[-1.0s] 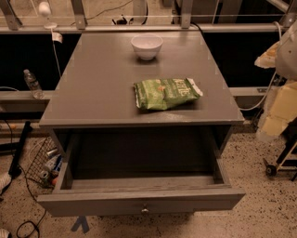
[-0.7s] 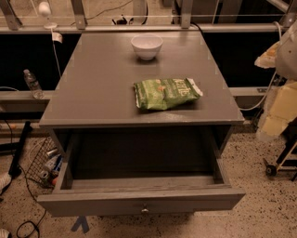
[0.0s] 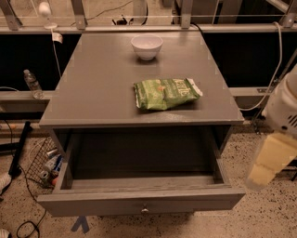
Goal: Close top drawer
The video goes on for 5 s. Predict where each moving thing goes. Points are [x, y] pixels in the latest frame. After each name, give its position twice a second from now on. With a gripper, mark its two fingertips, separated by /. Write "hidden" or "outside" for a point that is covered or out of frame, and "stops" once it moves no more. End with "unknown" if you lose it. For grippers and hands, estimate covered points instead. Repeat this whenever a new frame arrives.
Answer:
robot gripper with yellow fingers: [252, 186]/[263, 114] [233, 221]/[251, 156] [224, 233]/[246, 174] [221, 234]/[244, 179] [210, 236]/[236, 194] [202, 236]/[228, 203] [198, 234]/[224, 210] [196, 231]/[221, 215] [194, 229]/[218, 220] [196, 223]/[218, 215] [197, 218]/[217, 209]

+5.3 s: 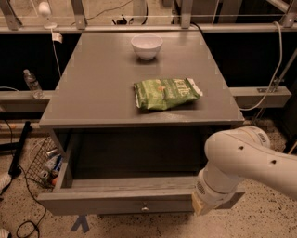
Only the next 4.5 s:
gray wooden drawer: [143, 168] [143, 162] [143, 156] [143, 152] [143, 149] [142, 145] [142, 140] [142, 136] stops
robot gripper with yellow fingers: [198, 214]/[217, 205] [193, 203]/[212, 195] [188, 193]/[207, 185] [187, 186]/[205, 178] [186, 179]/[204, 171] [184, 173]/[201, 165] [180, 167]/[197, 160] [177, 162]/[193, 155] [179, 163]/[195, 156] [183, 167]/[199, 160]

